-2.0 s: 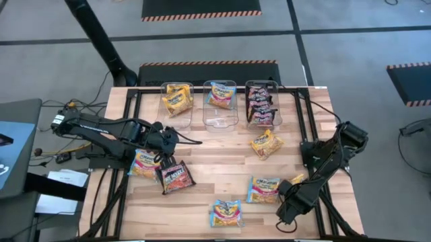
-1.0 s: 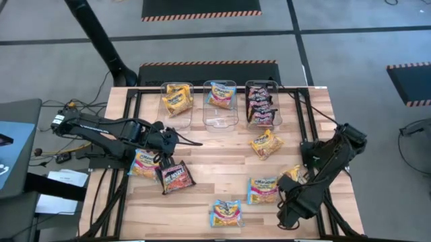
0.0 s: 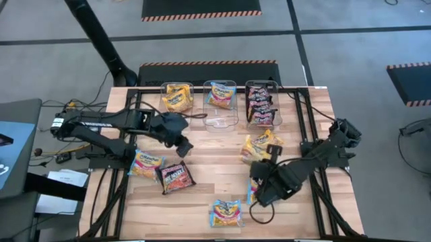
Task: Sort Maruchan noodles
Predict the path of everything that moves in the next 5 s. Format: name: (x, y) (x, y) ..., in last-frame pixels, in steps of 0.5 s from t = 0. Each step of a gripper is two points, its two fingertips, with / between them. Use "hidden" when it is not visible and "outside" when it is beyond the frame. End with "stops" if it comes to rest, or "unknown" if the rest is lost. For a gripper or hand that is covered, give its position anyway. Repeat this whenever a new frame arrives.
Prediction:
yellow noodle packet: (255, 151) (237, 142) (220, 141) (219, 141) (219, 142) (220, 143) (219, 141) (219, 140) (219, 139) (215, 136) (208, 132)
robot's left gripper: (189, 141)/(193, 146) (202, 135)/(206, 138) (203, 134)/(206, 137) (205, 135)/(208, 138) (205, 136)/(208, 139) (206, 137)/(209, 140) (206, 136)/(208, 139) (207, 134)/(208, 137) (207, 135)/(208, 136) (208, 135)/(208, 135) (205, 132)/(205, 132)
robot's right gripper: (260, 161)/(260, 161) (243, 148)/(243, 148) (229, 145)/(229, 145) (225, 146)/(225, 146) (225, 148)/(225, 147) (225, 148)/(225, 148) (222, 147)/(222, 147) (222, 144)/(222, 144) (222, 144)/(222, 144) (222, 145)/(222, 143) (223, 149)/(223, 143)

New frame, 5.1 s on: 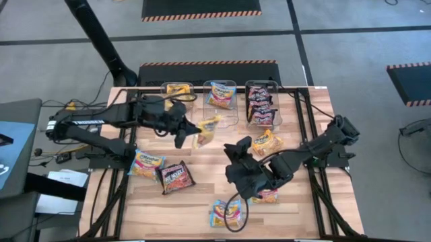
yellow noodle packet: (206, 132) (185, 113) (182, 114) (182, 108) (181, 103) (181, 102) (181, 104) (181, 106) (180, 108) stops
robot's left gripper: (201, 130)/(201, 130) (180, 111)/(180, 111) (178, 112)/(178, 112) (177, 105)/(177, 105) (176, 100)/(176, 100) (179, 99)/(179, 99) (174, 101)/(174, 101) (173, 102)/(175, 103) (170, 106)/(173, 107) (163, 106)/(166, 108) (165, 103)/(167, 104)
robot's right gripper: (225, 148)/(225, 143) (229, 155)/(231, 150) (234, 161)/(237, 155) (235, 165)/(237, 158) stops

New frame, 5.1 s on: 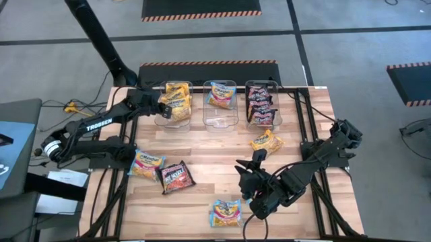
blue-edged noodle packet: (263, 190) hidden hidden (263, 190) (263, 190) (263, 190) (261, 191) (257, 192) (254, 188) (249, 179) (249, 179)
robot's left gripper: (165, 105)/(168, 106) (163, 103)/(166, 104) (175, 115)/(177, 116) (182, 123)/(184, 125) (188, 129)/(190, 131) stops
robot's right gripper: (235, 165)/(236, 159) (234, 166)/(236, 160) (238, 179)/(239, 172) (266, 192)/(266, 183) (272, 200)/(271, 191) (269, 199)/(268, 191) (265, 196)/(265, 192) (261, 196)/(261, 196) (258, 187)/(258, 187) (254, 183)/(254, 182) (253, 187)/(253, 178)

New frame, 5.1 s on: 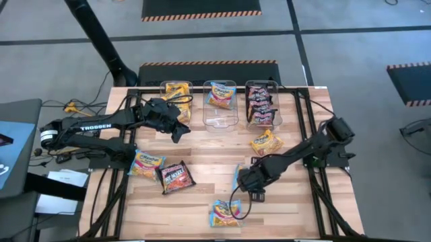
blue-edged noodle packet: (249, 179) (247, 181) (244, 179) (238, 165) (228, 135) (221, 108) stops
robot's right gripper: (252, 188)/(252, 178) (252, 189)/(252, 185) (248, 187)/(248, 186) (244, 171)/(244, 171) (233, 136)/(233, 136) (224, 105)/(224, 105) (225, 100)/(225, 100) (227, 104)/(227, 104) stops

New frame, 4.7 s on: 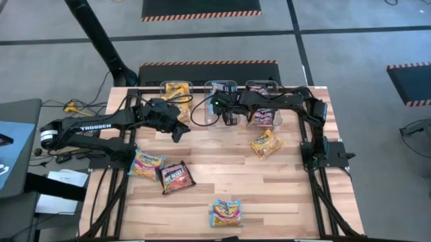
robot's left gripper: (189, 127)/(191, 130) (189, 127)/(191, 129) (189, 127)/(191, 129) (189, 128)/(190, 130) (189, 128)/(190, 130) (189, 129)/(190, 131) (190, 132)/(191, 134) (192, 137)/(193, 140) (185, 144)/(186, 147) (177, 159)/(178, 162) (175, 166)/(176, 170)
robot's right gripper: (225, 104)/(225, 104) (224, 103)/(224, 103) (225, 105)/(225, 103) (226, 107)/(226, 102) (227, 109)/(227, 104) (232, 116)/(232, 111) (246, 135)/(246, 130) (248, 160)/(247, 154) (260, 179)/(259, 173) (271, 189)/(271, 183) (280, 183)/(281, 177)

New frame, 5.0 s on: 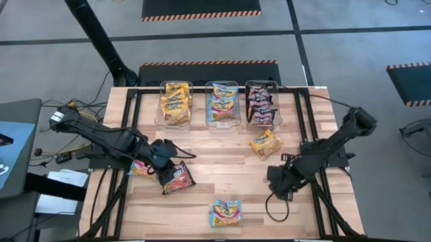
yellow noodle packet: (267, 145) (267, 145) (267, 145) (267, 145) (267, 146) (262, 152) (251, 159) (246, 159) (240, 159) (236, 159) (232, 161)
robot's left gripper: (175, 166)/(176, 170) (176, 166)/(178, 170) (176, 166)/(178, 170) (176, 166)/(178, 170) (176, 166)/(178, 170) (176, 164)/(177, 168) (176, 160)/(179, 164) (184, 146)/(188, 150) (184, 144)/(188, 148) (195, 151)/(199, 154) (206, 149)/(209, 151)
robot's right gripper: (280, 183)/(281, 177) (277, 160)/(279, 155) (270, 150)/(271, 143) (268, 151)/(269, 144) (267, 149)/(267, 149) (263, 158)/(263, 158) (255, 162)/(255, 162) (246, 163)/(246, 163) (244, 162)/(244, 162) (243, 162)/(243, 162) (237, 162)/(237, 162)

